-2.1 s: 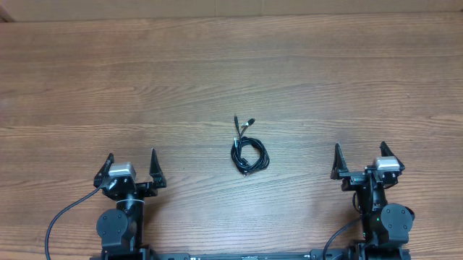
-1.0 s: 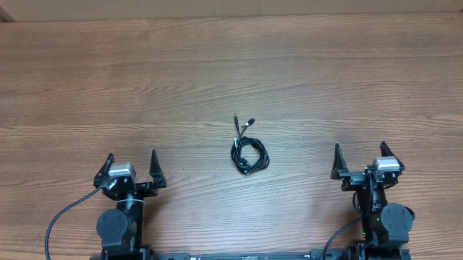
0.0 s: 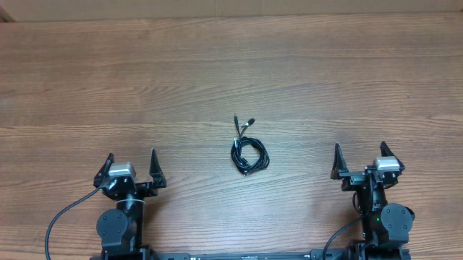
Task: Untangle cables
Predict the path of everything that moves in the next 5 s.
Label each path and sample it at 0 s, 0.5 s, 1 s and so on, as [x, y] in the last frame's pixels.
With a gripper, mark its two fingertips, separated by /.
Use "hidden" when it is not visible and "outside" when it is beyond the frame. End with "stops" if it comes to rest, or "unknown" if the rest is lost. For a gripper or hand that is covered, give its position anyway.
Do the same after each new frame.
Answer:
coiled black cable bundle: [249, 152] [249, 152] [249, 152] [249, 152] [249, 152] [249, 152] [249, 152] [249, 152] [243, 153] [222, 154] [230, 151]
robot's left gripper: [114, 155]/[153, 151] [134, 149]/[171, 154] [130, 140]/[169, 148] [150, 124]/[182, 126] [199, 128]/[233, 135] [221, 126]/[255, 132] [217, 150]/[233, 144] [223, 163]/[236, 157] [234, 158]/[234, 157] [208, 141]/[208, 141] [216, 142]/[217, 142]

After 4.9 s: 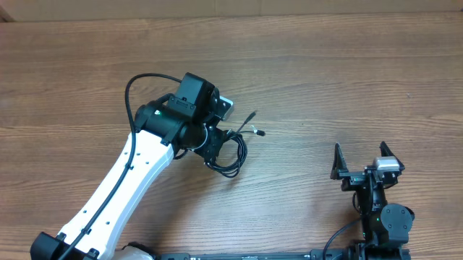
coiled black cable bundle: [229, 151] [233, 149] [238, 147] [242, 144] [246, 151] [245, 159] [244, 165] [245, 159] [240, 153] [242, 158] [243, 164]
robot's left gripper: [215, 142]/[215, 142] [221, 143]/[221, 143] [224, 137]/[225, 137] [227, 136]/[227, 136] [229, 141]/[230, 141] [232, 159]/[232, 160] [234, 151]/[234, 151] [242, 150]/[242, 151] [255, 138]/[255, 138] [207, 140]/[242, 139] [221, 171]/[251, 160]
robot's right gripper: [339, 146]/[379, 144] [328, 148]/[364, 143] [316, 158]/[327, 150] [303, 151]/[312, 154] [270, 138]/[275, 144] [264, 125]/[265, 129] [261, 130]/[261, 130] [253, 145]/[253, 145] [251, 147]/[252, 148] [250, 149]/[267, 161] [294, 128]/[308, 145]

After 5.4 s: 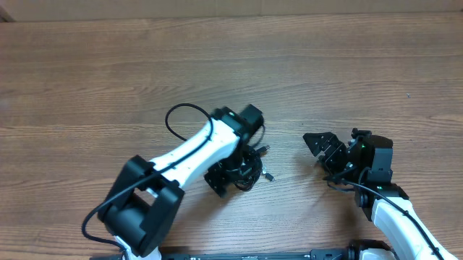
coiled black cable bundle: [245, 168] [246, 166] [216, 156] [209, 155] [203, 166] [209, 139] [218, 142] [221, 141] [223, 141] [242, 137] [252, 142]
robot's left gripper: [224, 196]/[247, 178] [239, 182]/[240, 180] [186, 151]/[206, 147] [176, 170]/[197, 158] [190, 171]/[191, 171] [191, 142]/[192, 142] [206, 157]/[207, 157] [211, 160]/[212, 158] [206, 155]/[206, 155] [227, 145]/[227, 145] [234, 141]/[234, 141]
robot's right gripper: [305, 138]/[319, 157] [303, 145]/[318, 164] [302, 147]/[318, 166] [301, 153]/[317, 173] [299, 153]/[316, 169] [273, 160]/[285, 162] [238, 171]/[245, 163] [231, 167]/[234, 165] [229, 162]/[229, 162] [237, 149]/[237, 149] [252, 142]/[252, 142]

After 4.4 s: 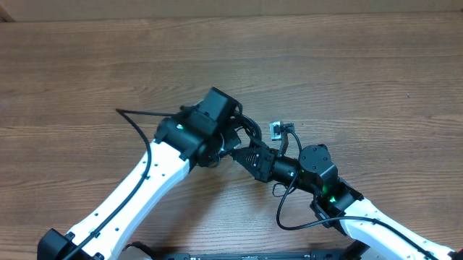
coiled black cable bundle: [240, 136] [250, 141] [260, 140] [256, 139] [236, 125] [233, 130] [234, 132] [247, 135] [262, 139] [271, 130] [247, 129]
robot's left gripper: [226, 144]/[226, 144] [228, 145]/[228, 145] [241, 139]/[242, 139] [248, 137]/[248, 137] [214, 119]/[215, 119] [218, 129]/[218, 129] [219, 127]/[220, 127] [233, 128]/[233, 128] [254, 146]/[254, 146] [265, 137]/[265, 137] [238, 125]/[238, 125]
robot's right gripper: [235, 152]/[235, 152] [250, 143]/[250, 143] [252, 145]/[252, 145] [252, 141]/[261, 144] [246, 148]/[266, 151] [250, 145]/[265, 144] [251, 151]/[254, 151] [249, 147]/[251, 147] [259, 140]/[261, 140] [257, 137]/[260, 137] [252, 133]/[269, 139]

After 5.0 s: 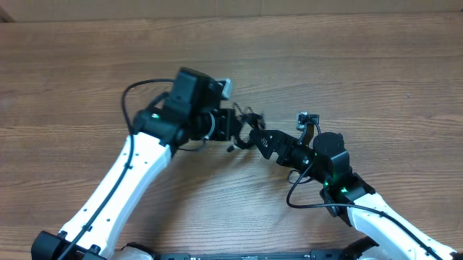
coiled black cable bundle: [247, 129] [247, 138] [247, 148] [247, 147] [249, 143] [252, 139] [235, 127] [219, 135] [219, 137] [225, 135] [226, 135]
robot's left gripper: [238, 125]/[238, 125] [227, 128]/[227, 128] [236, 142]/[236, 143] [232, 134]/[238, 138] [231, 137]/[237, 138] [239, 135]/[240, 135] [223, 127]/[224, 127] [202, 143]/[202, 141] [210, 144]/[210, 143] [217, 144]/[217, 143] [200, 120]/[200, 119]
robot's right gripper: [252, 133]/[269, 139] [255, 139]/[274, 136] [251, 154]/[260, 143] [256, 149]/[256, 148] [260, 140]/[260, 141] [260, 138]/[261, 139] [254, 139]/[266, 143] [254, 141]/[267, 144] [243, 150]/[258, 150] [234, 145]/[236, 145] [226, 183]/[226, 183]

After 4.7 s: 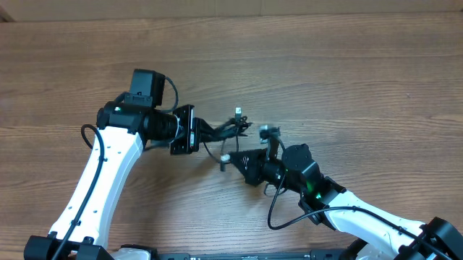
coiled black cable bundle: [227, 134] [225, 136] [222, 138] [219, 139] [213, 137] [209, 137] [210, 144] [213, 144] [216, 143] [222, 142] [223, 139]
robot's left gripper: [215, 133]/[215, 132] [198, 127]/[199, 126] [207, 144]/[207, 143] [209, 144]/[209, 144] [200, 135]/[200, 135] [197, 134]/[197, 133] [198, 144]/[198, 143] [201, 146]/[201, 145] [203, 144]/[203, 143] [212, 146]/[212, 145] [213, 141]/[213, 140]
robot's right gripper: [229, 158]/[229, 158] [223, 184]/[228, 181] [226, 154]/[234, 149] [224, 156]/[224, 156] [221, 185]/[221, 185] [221, 187]/[238, 177] [223, 163]/[236, 157] [227, 147]/[244, 147] [219, 150]/[236, 156] [227, 137]/[244, 148] [224, 145]/[242, 152]

